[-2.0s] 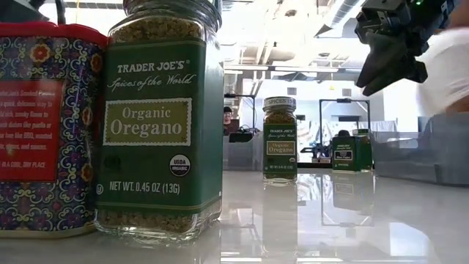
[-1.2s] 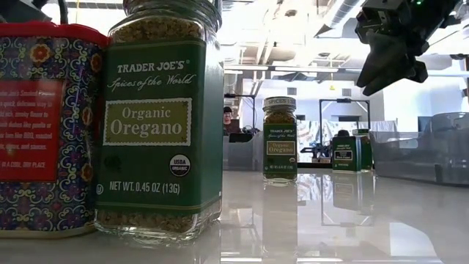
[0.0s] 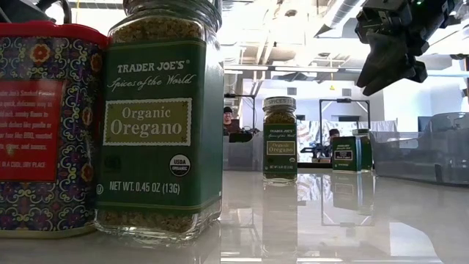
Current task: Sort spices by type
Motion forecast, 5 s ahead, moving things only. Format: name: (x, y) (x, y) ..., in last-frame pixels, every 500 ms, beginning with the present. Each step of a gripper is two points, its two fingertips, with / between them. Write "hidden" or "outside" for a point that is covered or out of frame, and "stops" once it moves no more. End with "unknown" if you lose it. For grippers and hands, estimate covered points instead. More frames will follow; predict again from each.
robot's left gripper: outside outside outside outside outside (76, 25)/(18, 4) (204, 51)/(196, 43) (191, 56)/(193, 44) (173, 49)/(173, 33) (170, 37)/(168, 21) (169, 38)/(169, 20)
robot's right gripper: (357, 86)/(363, 94) (357, 86)/(363, 94) (357, 86)/(363, 94) (357, 86)/(363, 94) (357, 86)/(363, 94) (357, 86)/(363, 94) (354, 84)/(364, 97) (345, 83)/(362, 102) (340, 87)/(359, 104) (336, 89)/(359, 107) (336, 89)/(359, 107)

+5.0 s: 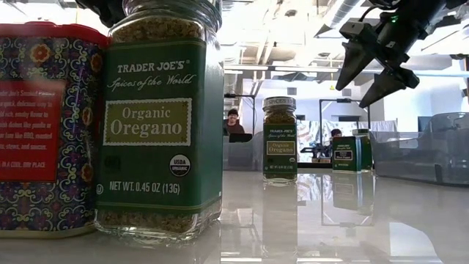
robot's left gripper: (169, 38)/(169, 20) (169, 38)/(169, 20) (169, 38)/(169, 21) (168, 39)/(168, 22) (167, 41)/(166, 25) (167, 41)/(166, 25) (167, 41)/(166, 25) (166, 42)/(165, 25) (165, 43)/(164, 27) stops
robot's right gripper: (336, 89)/(359, 107) (336, 89)/(359, 107) (336, 89)/(359, 107) (336, 89)/(359, 107) (336, 89)/(359, 107) (336, 90)/(359, 106) (324, 77)/(342, 96) (305, 41)/(321, 63) (280, 43)/(288, 65) (269, 90)/(273, 104) (273, 116)/(274, 121)

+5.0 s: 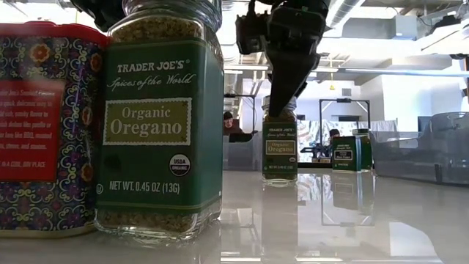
glass oregano jar with green label: (280, 139) (312, 74) (347, 64) (385, 91) (422, 118) (429, 133) (429, 139) stops
robot's right gripper: (273, 116)/(274, 121) (290, 64)/(288, 75) (392, 38)/(381, 50) (434, 93)/(417, 98) (432, 97)/(417, 105) (428, 108)/(414, 115) (429, 115)/(416, 122) (430, 115)/(415, 122) (430, 115)/(416, 122) (434, 113)/(419, 120) (435, 114)/(420, 121)

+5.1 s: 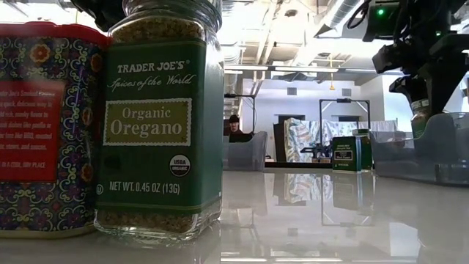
robot's right gripper: (435, 115)/(420, 122) (437, 123)/(421, 129) (435, 120)/(419, 126) (429, 109)/(412, 117) (424, 88)/(420, 100) (440, 69)/(437, 91) (464, 92)/(456, 110) (462, 100)/(455, 114) (466, 104)/(458, 115) (468, 97)/(458, 112) outside/(462, 114)

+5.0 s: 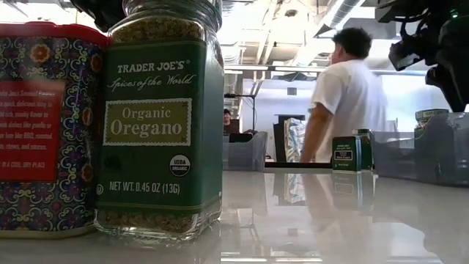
robot's left gripper: (164, 45)/(163, 29) (164, 45)/(164, 28) (163, 45)/(164, 28) (163, 45)/(164, 28) (163, 45)/(164, 28) (163, 45)/(164, 28) (163, 45)/(164, 28) (164, 45)/(164, 28) (164, 44)/(165, 26) (165, 52)/(173, 33) (169, 43)/(176, 32)
robot's right gripper: outside/(462, 114) (462, 102)/(453, 115) outside/(460, 134) outside/(467, 134) (453, 105)/(445, 121) (467, 127)/(458, 132) (467, 131)/(457, 132) (466, 131)/(458, 132) (431, 65)/(424, 83) (359, 49)/(366, 68) (348, 59)/(361, 75)

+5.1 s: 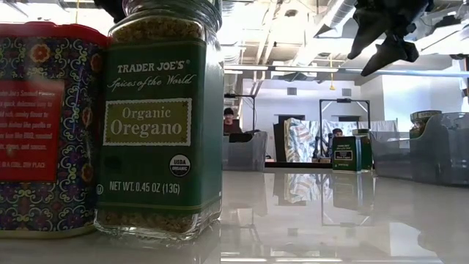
robot's left gripper: (164, 42)/(169, 32) (117, 59)/(116, 53) (118, 63)/(118, 58) (127, 78)/(126, 74) (109, 88)/(107, 83) (78, 109)/(66, 108) (80, 118)/(65, 119) (85, 120)/(75, 120) (83, 119)/(77, 119) (87, 120)/(82, 120) (88, 120)/(84, 119)
robot's right gripper: (348, 59)/(361, 76) (353, 66)/(364, 80) (359, 83)/(370, 95) (362, 80)/(368, 92) stops

